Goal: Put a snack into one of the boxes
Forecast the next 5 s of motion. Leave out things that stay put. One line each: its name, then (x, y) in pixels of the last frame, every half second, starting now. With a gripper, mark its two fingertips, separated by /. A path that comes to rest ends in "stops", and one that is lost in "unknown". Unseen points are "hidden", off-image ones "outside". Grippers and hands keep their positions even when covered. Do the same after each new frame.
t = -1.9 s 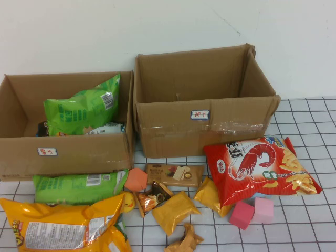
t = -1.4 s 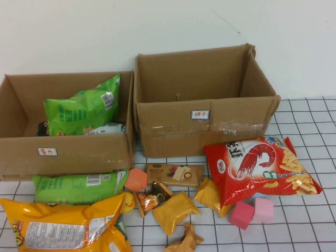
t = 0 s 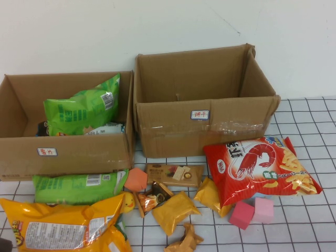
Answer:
red shrimp cracker bag: (260, 169) (260, 169) (260, 169) (260, 169) (260, 169) (260, 169) (259, 169) (260, 165) (267, 160) (253, 142) (164, 116)
robot's left gripper: (6, 243)/(6, 243) outside outside (3, 230)/(3, 230) (4, 231)/(4, 231) stops
robot's right gripper: outside outside outside (330, 171)/(330, 171) (246, 205)/(240, 175) (230, 207)/(226, 173) (224, 203)/(223, 169) (226, 189)/(231, 157) (247, 179)/(252, 155) (249, 142)/(255, 134) (185, 117)/(191, 103)

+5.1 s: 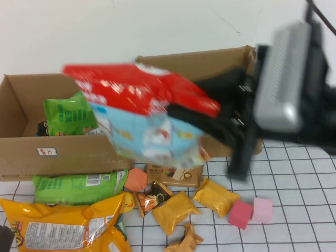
red shrimp cracker bag: (144, 111) (72, 60) (79, 87) (86, 113) stops
green chip bag: (84, 110) (84, 110) (81, 108) (79, 106) stops
robot's left gripper: (6, 231)/(6, 231) (7, 232)/(7, 232) (7, 232)/(7, 232) (7, 232)/(7, 232) (7, 232)/(7, 232) outside outside outside stops
robot's right gripper: (172, 106)/(177, 91) (92, 45)/(97, 36) (86, 67)/(91, 60) (101, 69)/(120, 59) outside (225, 5)/(225, 4) (297, 140)/(297, 139) (291, 197)/(291, 197) (237, 198)/(239, 188) (207, 207)/(221, 180) (208, 208)/(224, 186)

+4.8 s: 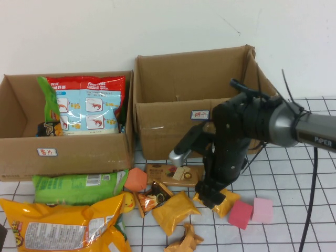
small yellow snack packet: (216, 198) (216, 203) (209, 191) (186, 96) (206, 81) hidden hidden hidden hidden hidden hidden
red foam cube: (240, 215) (244, 221) (247, 226) (244, 225) stops
robot's left gripper: outside outside outside outside outside (4, 230)/(4, 230) stops
robot's right gripper: (208, 203)/(223, 180) (209, 212)/(221, 194) (204, 210)/(212, 198) (183, 102)/(194, 89) (208, 65)/(230, 54) (243, 2)/(243, 2) outside outside outside outside outside

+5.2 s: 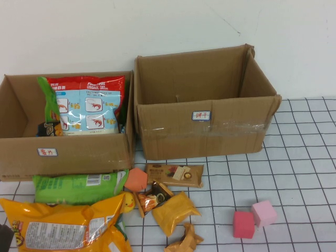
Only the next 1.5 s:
robot's left gripper: (5, 230)/(5, 230) (5, 230)/(5, 230) outside outside

